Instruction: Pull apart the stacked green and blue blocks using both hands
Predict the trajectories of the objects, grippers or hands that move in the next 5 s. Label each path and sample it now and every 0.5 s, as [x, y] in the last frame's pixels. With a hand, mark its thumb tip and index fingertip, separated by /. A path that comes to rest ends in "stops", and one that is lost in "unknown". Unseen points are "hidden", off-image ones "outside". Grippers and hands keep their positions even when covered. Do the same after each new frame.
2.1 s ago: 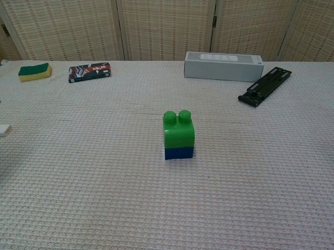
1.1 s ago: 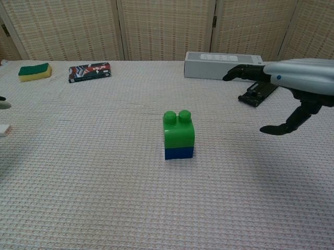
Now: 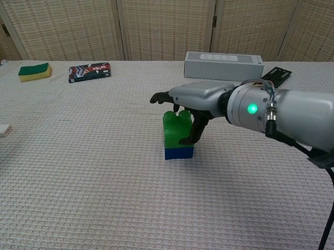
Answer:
green toy block: [178, 130] [179, 131] [180, 133] [179, 132] [175, 126] [165, 113] [139, 105] [122, 106] [114, 109] [107, 111] [108, 116]
blue toy block: [178, 145] [178, 146] [179, 148] [178, 148] [174, 141] [162, 130] [137, 127] [120, 131] [111, 134] [105, 136] [105, 139]
left robot hand: outside outside outside outside outside [0, 144]/[11, 94] [24, 152]/[61, 102] [53, 151]/[96, 107] [72, 147]/[115, 107] [80, 155]/[121, 113] [84, 154]/[121, 115]
right robot hand: [180, 142]/[151, 102] [179, 145]/[150, 106] [177, 147]/[151, 110] [175, 148]/[153, 117] [171, 141]/[159, 124] [160, 127]/[150, 109] [134, 122]/[121, 101] [115, 124]/[101, 102] [106, 128]/[93, 105] [98, 130]/[86, 106] [98, 134]/[87, 110]

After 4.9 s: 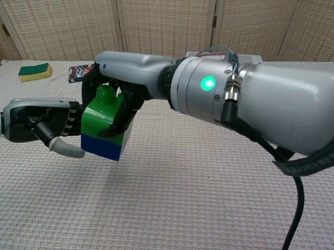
green toy block: [108, 115] [106, 117] [105, 116] [106, 112] [107, 111] [108, 110] [106, 105] [102, 102] [98, 96] [126, 81] [189, 92]
blue toy block: [105, 139] [104, 141] [102, 139] [102, 134] [102, 133] [102, 131] [102, 128] [103, 125] [103, 124] [92, 104] [57, 104]
left robot hand: [83, 154]/[121, 115] [89, 154]/[119, 117] [91, 149]/[115, 117] [93, 142]/[111, 113] [93, 140]/[111, 111] [93, 137]/[110, 109] [93, 136]/[109, 108] [93, 133]/[108, 107] [93, 133]/[107, 105] [82, 115]/[94, 87] [47, 116]/[60, 87]
right robot hand: [99, 134]/[87, 109] [97, 136]/[86, 111] [95, 135]/[85, 110] [96, 130]/[87, 106] [97, 128]/[88, 105] [98, 127]/[90, 103] [97, 122]/[88, 99] [92, 119]/[84, 95] [88, 113]/[79, 88] [117, 99]/[107, 75] [181, 110]/[169, 89]

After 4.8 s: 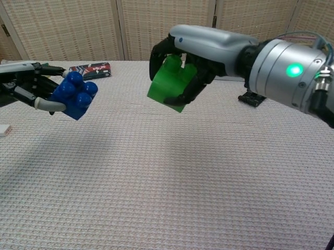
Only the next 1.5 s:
green toy block: [173, 83] [213, 106] [231, 121] [228, 139]
blue toy block: [74, 96] [30, 115] [31, 124] [60, 124]
left robot hand: [64, 108]/[77, 78] [21, 128]/[35, 99] [7, 138]/[22, 95] [6, 138]/[25, 86]
right robot hand: [164, 101]/[152, 80] [206, 123]/[194, 103] [227, 138]/[204, 104] [235, 134]/[204, 93]

